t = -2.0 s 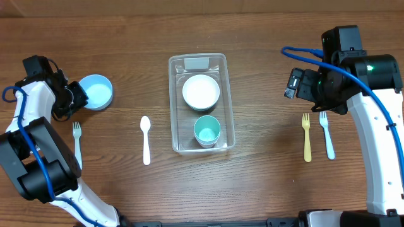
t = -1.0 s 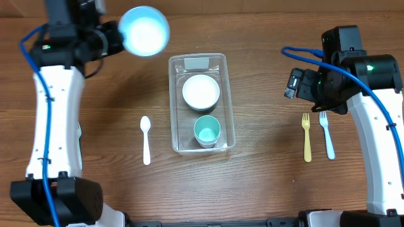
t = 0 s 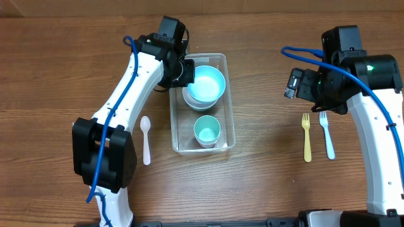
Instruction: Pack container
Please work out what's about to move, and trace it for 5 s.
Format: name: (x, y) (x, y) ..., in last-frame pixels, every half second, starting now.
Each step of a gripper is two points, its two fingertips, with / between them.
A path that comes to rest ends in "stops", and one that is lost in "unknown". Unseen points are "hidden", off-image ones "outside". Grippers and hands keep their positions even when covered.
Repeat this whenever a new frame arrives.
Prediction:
light blue bowl: (206, 84) (201, 91) stops
white plastic spoon: (146, 140) (146, 140) (146, 140) (146, 140) (146, 140) (146, 140) (145, 139) (143, 136) (142, 132) stops
robot's left gripper: (186, 81)/(186, 81) (163, 79)/(184, 74) (109, 96)/(140, 84) (116, 129)/(145, 119) (130, 142)/(158, 136) (133, 139)/(149, 138) (142, 136)/(145, 136) (144, 135)/(144, 134) (142, 110)/(142, 110) (138, 139)/(152, 134) (139, 145)/(151, 140)

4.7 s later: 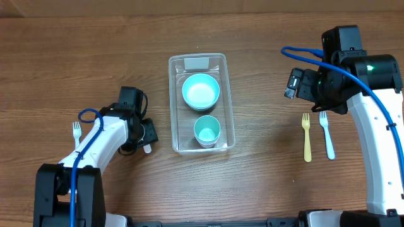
white plastic spoon: (141, 129) (141, 128) (138, 125) (146, 101) (172, 116) (198, 132) stops
mint green plastic fork: (78, 146) (78, 146) (78, 146) (78, 146) (78, 146) (78, 146) (78, 146) (78, 146) (79, 146) (83, 146) (88, 146)
robot's left gripper: (138, 142)/(152, 137) (141, 144)/(147, 142) (140, 139)/(145, 138) (153, 109)/(157, 108) (178, 110)/(185, 110) (148, 108)/(163, 104) (83, 126)/(97, 117) (58, 164)/(86, 148) (34, 163)/(60, 146) (52, 158)/(74, 146) (60, 141)/(84, 132)

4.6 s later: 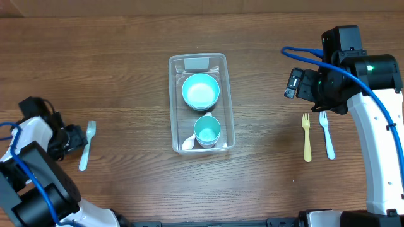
mint green plastic fork: (88, 146) (88, 146) (89, 146) (89, 146) (89, 146) (107, 125) (135, 92) hidden hidden (90, 100) (91, 99)
robot's left gripper: (60, 155)/(81, 143) (58, 136)/(82, 128) (90, 132)/(109, 136) (80, 144)/(101, 146) (87, 141)/(91, 142) (94, 124)/(95, 125) (134, 90)/(137, 90) (186, 81)/(188, 81) (139, 89)/(151, 88) (81, 112)/(101, 104) (81, 109)/(99, 103)

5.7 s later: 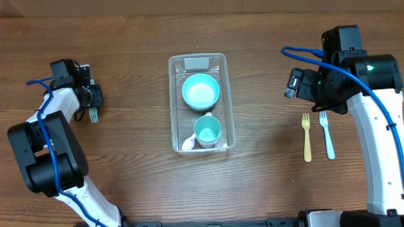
mint green plastic fork: (92, 99) (92, 96) (92, 93) (144, 92) (179, 96) (182, 102) (187, 101) (195, 100) stops
robot's left gripper: (89, 99)/(96, 97) (92, 99)/(94, 99) (91, 90)/(92, 89) (144, 77)/(145, 77) (187, 93)/(188, 93) (179, 97)/(181, 97) (174, 94)/(184, 92) (144, 88)/(161, 82) (88, 101)/(118, 86) stops
robot's right gripper: (289, 91)/(323, 102) (289, 91)/(323, 102) (289, 91)/(323, 102) (289, 91)/(323, 102) (289, 91)/(323, 102) (289, 91)/(323, 102) (289, 91)/(323, 102) (289, 91)/(323, 102) (292, 85)/(328, 94) (297, 83)/(333, 93) (292, 118)/(323, 125)

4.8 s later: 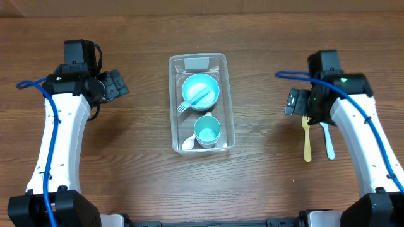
yellow plastic fork: (307, 137) (307, 137) (307, 137) (306, 138) (304, 132) (266, 96) (231, 97) (223, 107) (221, 114) stops
robot's right gripper: (292, 110)/(325, 118) (303, 120)/(326, 128) (294, 137)/(315, 143) (303, 138)/(308, 139) (302, 135)/(304, 135) (267, 86)/(270, 86) (226, 96)/(228, 95) (217, 103)/(246, 95) (323, 104)/(359, 118) (320, 130)/(351, 143) (310, 135)/(339, 141)

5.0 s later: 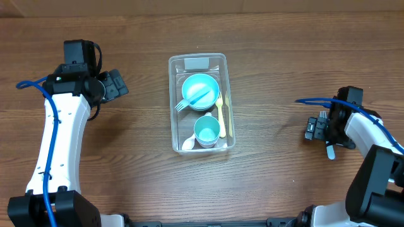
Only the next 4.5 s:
light blue plastic fork: (327, 135) (320, 136) (318, 136) (318, 136) (317, 135) (315, 133) (315, 133) (316, 133) (313, 132) (307, 131)
robot's right gripper: (310, 135)/(339, 141) (307, 130)/(324, 136) (309, 128)/(325, 132) (313, 131)/(321, 133) (314, 135)/(318, 136) (293, 104)/(304, 105) (308, 123)/(324, 129) (313, 129)/(319, 131) (309, 132)/(313, 133) (306, 130)/(307, 130)

